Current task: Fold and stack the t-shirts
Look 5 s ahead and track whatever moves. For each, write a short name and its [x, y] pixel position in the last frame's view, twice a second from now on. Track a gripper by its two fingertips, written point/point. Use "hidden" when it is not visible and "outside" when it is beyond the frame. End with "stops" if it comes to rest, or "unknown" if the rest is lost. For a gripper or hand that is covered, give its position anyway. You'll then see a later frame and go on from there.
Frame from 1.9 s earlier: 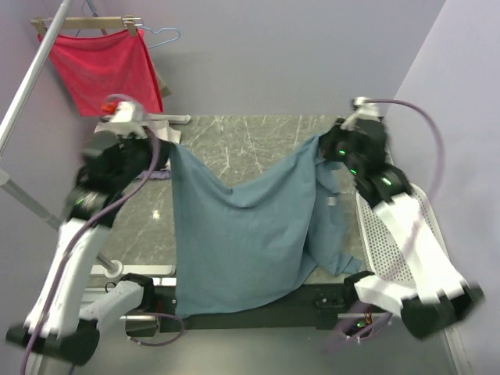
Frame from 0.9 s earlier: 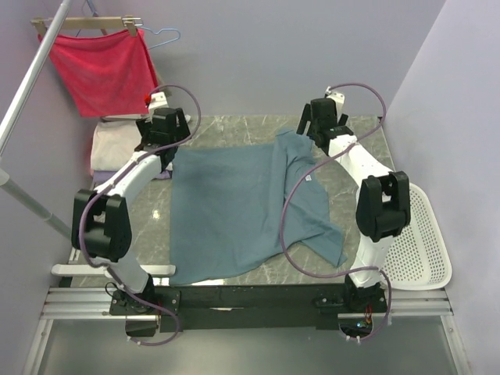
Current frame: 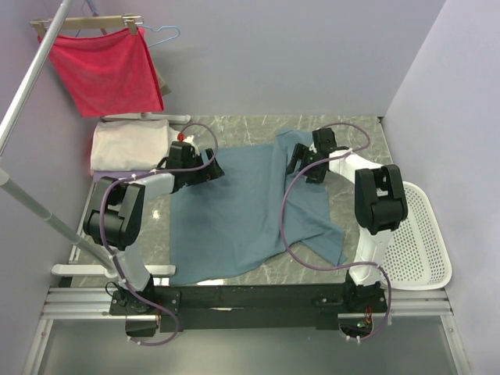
blue t-shirt: [246, 209] [247, 208] [255, 208] [255, 207] [256, 207] [258, 208] [262, 209] [267, 207] stops
robot's left gripper: [204, 179]/[224, 173] [194, 180]/[216, 175] [190, 181]/[212, 176] [185, 181]/[208, 176] [193, 175]/[214, 169] [194, 171]/[215, 164] [195, 175]/[216, 168] [197, 172]/[218, 166] [201, 153]/[219, 147] [201, 145]/[218, 140] [214, 151]/[214, 151]
robot's right gripper: [287, 174]/[305, 181] [295, 182]/[313, 191] [327, 204]/[349, 211] [325, 168]/[349, 178] [296, 137]/[315, 144] [294, 142]/[308, 147] [323, 157]/[323, 157] [332, 134]/[350, 143] [330, 133]/[348, 142] [325, 145]/[342, 153] [324, 151]/[324, 151]

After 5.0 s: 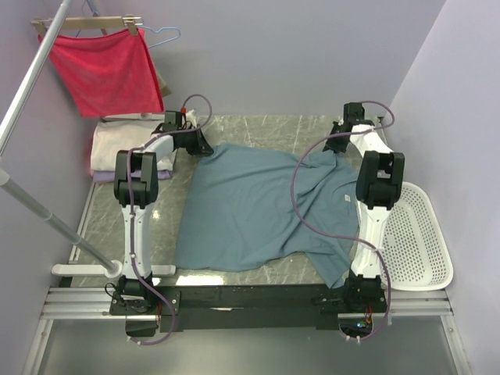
robot's left gripper: [213, 152]/[213, 152] [193, 133]/[193, 133] [182, 149]/[182, 149] [183, 162]/[183, 162] [171, 166]/[171, 166] [173, 168]/[173, 168] [171, 168]/[171, 168] [170, 169]/[170, 168] [175, 172]/[175, 172] [177, 172]/[177, 172] [180, 174]/[180, 174]
robot's right gripper: [324, 150]/[324, 151] [326, 130]/[327, 131] [320, 130]/[321, 130] [302, 168]/[311, 171] [320, 152]/[333, 157] [315, 164]/[328, 169] [342, 167]/[342, 167] [357, 155]/[362, 159] [315, 135]/[326, 140] [307, 154]/[318, 158] [307, 161]/[307, 161]

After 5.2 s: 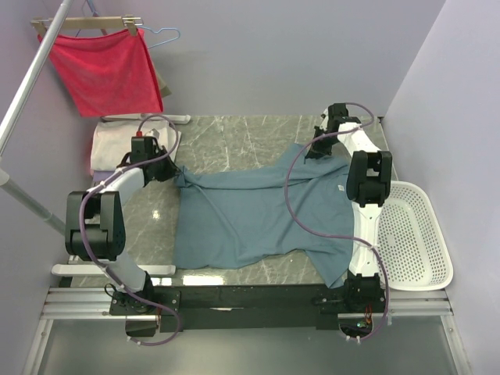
blue t-shirt: [265, 216] [266, 199] [267, 188] [265, 201] [266, 194] [266, 186] [265, 190] [265, 195] [264, 193] [264, 194] [264, 200]
robot's left gripper: [180, 172]/[181, 172] [183, 129]/[183, 129] [189, 146]/[189, 145] [189, 151]/[189, 151] [187, 137]/[187, 137] [193, 134]/[193, 134] [194, 136]/[194, 136] [187, 146]/[187, 146] [178, 130]/[178, 130] [180, 139]/[180, 139] [179, 157]/[179, 157]
robot's right gripper: [307, 158]/[307, 158] [329, 115]/[329, 115] [323, 122]/[323, 122] [317, 143]/[317, 143] [329, 129]/[329, 129] [334, 128]/[334, 128] [331, 140]/[331, 140] [341, 147]/[341, 147] [337, 135]/[337, 135] [337, 144]/[337, 144] [337, 171]/[337, 171]

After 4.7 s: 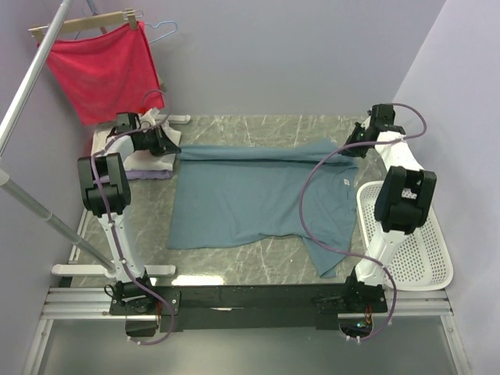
robot's left gripper: [180, 150]/[180, 150] [178, 172]/[180, 171] [185, 150]/[190, 148] [217, 165]/[219, 164] [219, 167]/[221, 166] [220, 173]/[223, 172] [221, 172]/[223, 172] [221, 174]/[222, 173] stops
robot's right gripper: [340, 153]/[340, 153] [330, 180]/[345, 188] [332, 146]/[347, 155] [319, 158]/[325, 163] [317, 166]/[317, 166] [301, 204]/[319, 208] [308, 176]/[325, 182] [309, 185]/[324, 190] [312, 188]/[320, 191] [310, 188]/[318, 190] [289, 186]/[297, 186]

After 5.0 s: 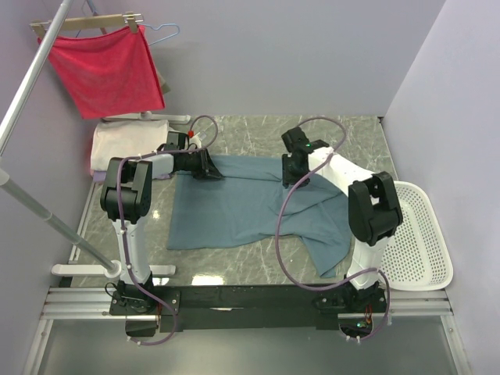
robot's left gripper: [221, 177]/[223, 177] [221, 178]/[223, 177] [221, 178]/[223, 177] [221, 178]/[223, 177] [221, 180]/[223, 180] [221, 182]/[223, 181] [221, 182]/[223, 181] [221, 182]/[223, 181] [222, 182]/[223, 181] [222, 183]/[223, 182] [217, 165]/[219, 164]
robot's right gripper: [286, 187]/[295, 187] [285, 198]/[293, 198] [290, 198]/[292, 198] [282, 197]/[286, 197] [285, 198]/[290, 198] [287, 198]/[289, 198] [289, 198]/[289, 198] [294, 197]/[294, 197] [312, 216]/[312, 216] [310, 220]/[322, 221] [317, 186]/[326, 188]

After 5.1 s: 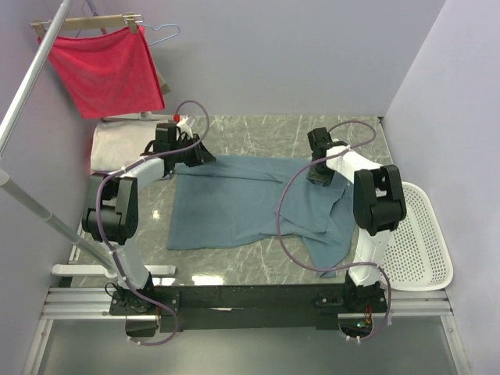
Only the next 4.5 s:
blue t-shirt: [264, 205] [264, 203] [263, 190] [263, 184] [263, 184] [263, 184] [263, 184] [263, 184] [262, 182] [259, 178]
robot's left gripper: [213, 160]/[216, 160] [207, 170]/[208, 169] [205, 153]/[206, 153] [205, 152]/[207, 151] [184, 172]/[205, 166] [165, 211]/[187, 199] [166, 224]/[187, 210] [165, 220]/[183, 206] [173, 217]/[179, 213] [174, 207]/[178, 204]
robot's right gripper: [315, 182]/[323, 185] [315, 175]/[323, 178] [309, 153]/[316, 156] [312, 140]/[321, 143] [321, 185]/[341, 192] [305, 225]/[326, 234] [312, 243]/[331, 253] [318, 244]/[330, 250] [315, 231]/[315, 231] [314, 199]/[314, 199]

